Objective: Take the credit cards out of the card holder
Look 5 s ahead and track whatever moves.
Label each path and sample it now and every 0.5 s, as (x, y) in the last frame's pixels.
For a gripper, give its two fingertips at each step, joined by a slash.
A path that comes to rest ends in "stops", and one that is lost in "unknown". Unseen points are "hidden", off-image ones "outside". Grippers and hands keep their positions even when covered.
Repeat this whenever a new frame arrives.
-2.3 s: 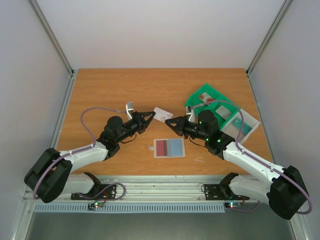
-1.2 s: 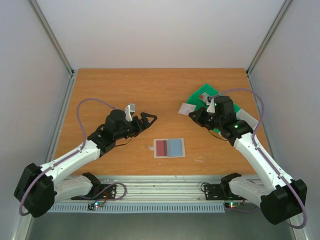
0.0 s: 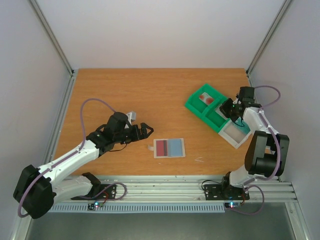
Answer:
robot's left gripper: (139, 134)/(153, 130) (138, 134)/(152, 130) (138, 134)/(152, 130) (138, 135)/(152, 130) (138, 136)/(152, 131) (138, 138)/(152, 133) (138, 138)/(152, 133) (138, 139)/(152, 134) (137, 139)/(151, 135) (140, 142)/(152, 138) (148, 144)/(158, 140)
robot's right gripper: (221, 110)/(221, 110) (221, 110)/(222, 110) (223, 108)/(224, 109) (226, 110)/(228, 111) (228, 109)/(230, 111) (227, 108)/(228, 109) (227, 113)/(227, 113) (227, 111)/(227, 111) (222, 108)/(223, 108) (209, 105)/(212, 107) (190, 119)/(194, 121)

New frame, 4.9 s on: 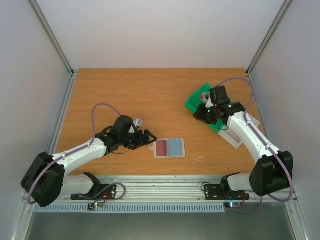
red and white card: (162, 148) (162, 148) (162, 148) (162, 148) (162, 148) (162, 148) (161, 148) (161, 148) (161, 148) (164, 148) (168, 149)
robot's left gripper: (146, 143)/(156, 139) (153, 146)/(162, 141) (151, 150)/(160, 145) (152, 148)/(158, 144) (154, 146)/(161, 142) (156, 147)/(162, 142) (154, 146)/(162, 141) (154, 146)/(162, 142) (157, 146)/(164, 141) (162, 145)/(168, 140) (166, 146)/(171, 141)
robot's right gripper: (194, 115)/(198, 117) (180, 132)/(184, 133) (169, 138)/(173, 139) (167, 146)/(170, 147) (168, 149)/(168, 149) (167, 149)/(167, 149) (167, 149)/(167, 149) (167, 149)/(167, 149) (166, 149)/(166, 149) (167, 149)/(168, 149) (171, 149)/(172, 150)

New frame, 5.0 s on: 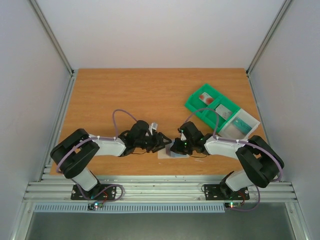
red and white card: (168, 149) (174, 149) (175, 149) (175, 149) (177, 149) (177, 149) (177, 149) (177, 149) (177, 149) (172, 147) (169, 149)
robot's left gripper: (166, 146)/(171, 141) (174, 145)/(178, 142) (173, 145)/(177, 142) (168, 145)/(173, 142) (167, 147)/(172, 144) (170, 146)/(173, 145) (172, 145)/(174, 143) (173, 145)/(174, 144) (172, 145)/(173, 144) (168, 143)/(168, 143) (164, 144)/(165, 144)
robot's right gripper: (171, 149)/(172, 150) (180, 146)/(182, 146) (186, 144)/(189, 144) (178, 146)/(182, 146) (183, 151)/(187, 151) (184, 151)/(187, 151) (184, 151)/(187, 151) (184, 151)/(187, 151) (184, 151)/(187, 151) (186, 151)/(188, 151) (183, 142)/(186, 142)

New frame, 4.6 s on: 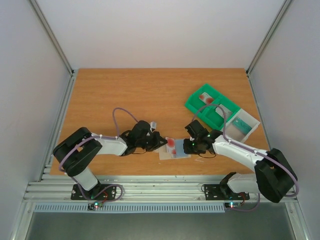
red and white card: (171, 146) (168, 149) (167, 156) (164, 166) (164, 169) (163, 170) (163, 169) (162, 163) (167, 147) (179, 119) (196, 102)
robot's left gripper: (166, 142)/(166, 142) (164, 145)/(164, 145) (163, 150)/(163, 150) (161, 160)/(161, 160) (161, 162)/(161, 162) (160, 163)/(160, 163) (160, 164)/(160, 164) (156, 158)/(159, 161) (141, 146)/(152, 152) (135, 142)/(149, 147) (135, 143)/(149, 148)
robot's right gripper: (186, 149)/(188, 149) (181, 142)/(184, 141) (175, 148)/(178, 146) (169, 150)/(172, 149) (165, 158)/(167, 157) (164, 160)/(166, 159) (164, 160)/(165, 160) (164, 158)/(164, 158) (168, 139)/(169, 139) (186, 113)/(186, 113) (202, 97)/(203, 97)

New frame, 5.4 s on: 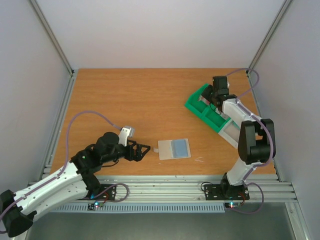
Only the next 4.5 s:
robot's left gripper: (136, 143)/(150, 148) (136, 143)/(150, 148) (137, 143)/(150, 148) (137, 143)/(150, 148) (136, 143)/(150, 148) (135, 143)/(149, 148) (124, 137)/(141, 138) (116, 126)/(135, 127) (116, 127)/(135, 128) (117, 130)/(135, 131)
robot's right gripper: (208, 93)/(208, 93) (212, 89)/(212, 89) (213, 90)/(213, 90) (212, 90)/(213, 92) (212, 91)/(214, 94) (214, 92)/(218, 96) (203, 95)/(212, 101) (183, 105)/(200, 110) (185, 120)/(201, 123) (187, 128)/(202, 130)

